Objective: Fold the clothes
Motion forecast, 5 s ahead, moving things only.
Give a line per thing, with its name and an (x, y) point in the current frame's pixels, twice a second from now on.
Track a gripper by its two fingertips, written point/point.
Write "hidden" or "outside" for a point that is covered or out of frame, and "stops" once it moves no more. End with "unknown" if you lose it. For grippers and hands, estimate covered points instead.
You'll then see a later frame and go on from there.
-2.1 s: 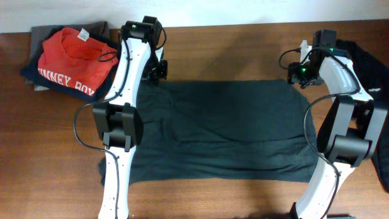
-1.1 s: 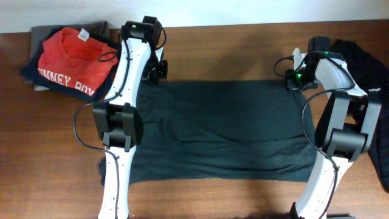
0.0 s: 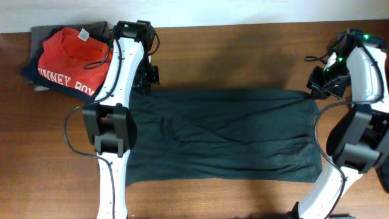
dark green T-shirt: (216, 136) (215, 145) (210, 147) stops
robot's left gripper: (146, 95)/(146, 95) (143, 119)/(143, 119) (138, 125)/(144, 125) (132, 104)/(149, 102) (147, 107)/(163, 105) (148, 110)/(164, 108) (151, 108)/(163, 106) (157, 109)/(157, 109) (147, 122)/(147, 122) (140, 134)/(140, 134) (144, 142)/(144, 142)
robot's right gripper: (310, 98)/(311, 98) (313, 113)/(313, 113) (311, 130)/(315, 132) (302, 127)/(325, 136) (293, 118)/(316, 126) (307, 111)/(333, 122) (312, 116)/(341, 128) (313, 124)/(345, 137) (308, 130)/(339, 143) (304, 136)/(335, 148) (304, 136)/(335, 149)

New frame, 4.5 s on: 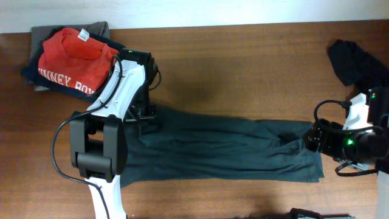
robot's left gripper: (140, 134)/(140, 134) (144, 142)/(144, 142) (123, 153)/(151, 155) (130, 143)/(156, 143) (141, 144)/(143, 143) (132, 150)/(132, 150) (115, 155)/(118, 155) (109, 154)/(125, 154) (125, 146)/(142, 143) (128, 160)/(159, 151) (143, 167)/(165, 155)
robot's right gripper: (304, 136)/(335, 148) (304, 136)/(335, 149) (302, 138)/(332, 151) (303, 137)/(333, 150) (303, 137)/(333, 150) (302, 137)/(333, 150) (302, 139)/(332, 152) (295, 142)/(324, 155) (286, 141)/(313, 154) (283, 133)/(310, 149) (280, 132)/(307, 147)

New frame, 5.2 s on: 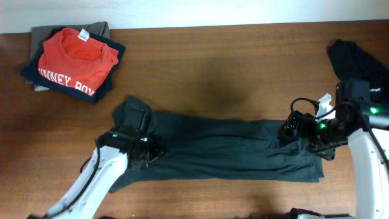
robot's left gripper: (146, 162)/(165, 150) (149, 163)/(162, 155) (149, 164)/(161, 156) (149, 165)/(161, 156) (154, 161)/(155, 160) (149, 160)/(149, 160) (134, 175)/(156, 165) (140, 157)/(148, 154) (150, 141)/(153, 140) (142, 143)/(143, 143) (133, 138)/(133, 138)
robot's right gripper: (279, 131)/(305, 147) (276, 134)/(299, 149) (281, 139)/(297, 154) (287, 142)/(297, 153) (297, 151)/(297, 151) (307, 149)/(307, 150) (308, 151)/(316, 157) (306, 148)/(306, 148) (295, 153)/(295, 153) (289, 151)/(289, 151) (289, 145)/(289, 146)

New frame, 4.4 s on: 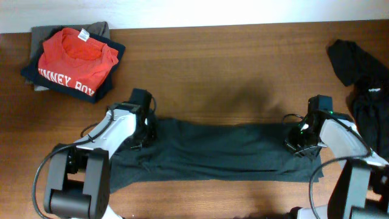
dark green T-shirt: (210, 151) (205, 146) (198, 142) (194, 142) (193, 142) (193, 142) (193, 142) (191, 143) (187, 144) (204, 145) (199, 146)
robot's left gripper: (144, 143)/(145, 143) (136, 139)/(136, 139) (124, 136)/(124, 136) (104, 140)/(118, 132) (96, 143)/(122, 128) (100, 141)/(126, 127) stops
robot's right gripper: (290, 150)/(290, 150) (288, 148)/(289, 148) (290, 134)/(290, 134) (299, 107)/(314, 116) (322, 108)/(346, 127) (308, 128)/(327, 146) (296, 130)/(312, 147) (279, 136)/(289, 146) (278, 146)/(279, 146) (299, 143)/(300, 143) (290, 143)/(291, 143)

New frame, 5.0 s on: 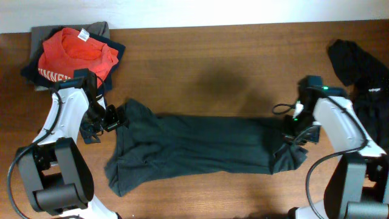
dark green T-shirt: (199, 146) (195, 146) (192, 146) (189, 146) stops
robot's right gripper: (290, 143)/(291, 143) (273, 149)/(275, 149) (258, 156)/(269, 155) (249, 147)/(261, 146) (285, 126)/(296, 129) (289, 138)/(289, 138) (272, 135)/(272, 135) (243, 133)/(243, 133) (275, 121)/(285, 125) (254, 125)/(264, 127) (251, 130)/(261, 131)

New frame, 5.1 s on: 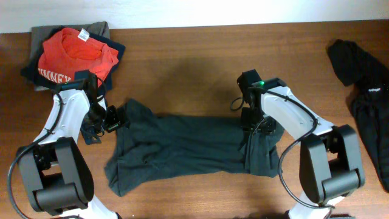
robot's right gripper: (250, 130)/(262, 131) (255, 131)/(255, 131) (243, 130)/(243, 130) (240, 132)/(240, 132) (236, 131)/(236, 131) (251, 116)/(266, 116) (270, 131)/(270, 131) (253, 137)/(254, 137) (250, 136)/(250, 136) (263, 142)/(263, 142) (256, 161)/(256, 161)

